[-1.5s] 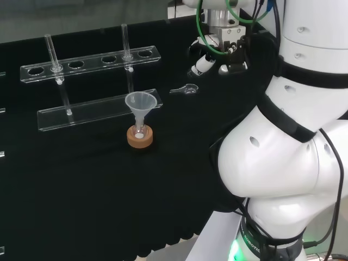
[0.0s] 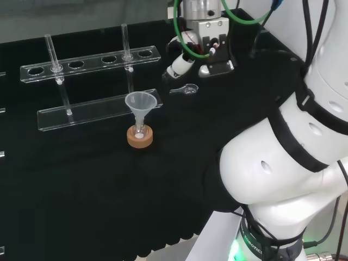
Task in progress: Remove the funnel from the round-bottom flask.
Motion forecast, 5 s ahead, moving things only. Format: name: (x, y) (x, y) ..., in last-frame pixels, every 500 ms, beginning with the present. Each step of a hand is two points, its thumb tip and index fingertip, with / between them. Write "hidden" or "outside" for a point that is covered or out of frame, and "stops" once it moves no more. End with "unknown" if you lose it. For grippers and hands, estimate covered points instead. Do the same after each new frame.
white five-fingered robot hand: (165, 78)/(166, 50) (149, 88)/(153, 59) (142, 96)/(144, 67) (137, 103)/(137, 73) (134, 107)/(134, 78) (132, 110)/(130, 83) (132, 113)/(130, 86) (133, 116)/(130, 89) (132, 122)/(129, 95) (135, 120)/(133, 102) (134, 117)/(133, 102)

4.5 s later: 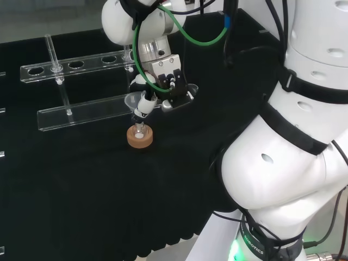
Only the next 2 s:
translucent plastic funnel: (140, 107) (139, 105) (138, 102) (137, 94) (136, 84)
white five-fingered robot hand: (135, 120)/(133, 102) (134, 117)/(133, 102) (134, 113)/(133, 98) (134, 107)/(133, 91) (133, 98)/(132, 82)

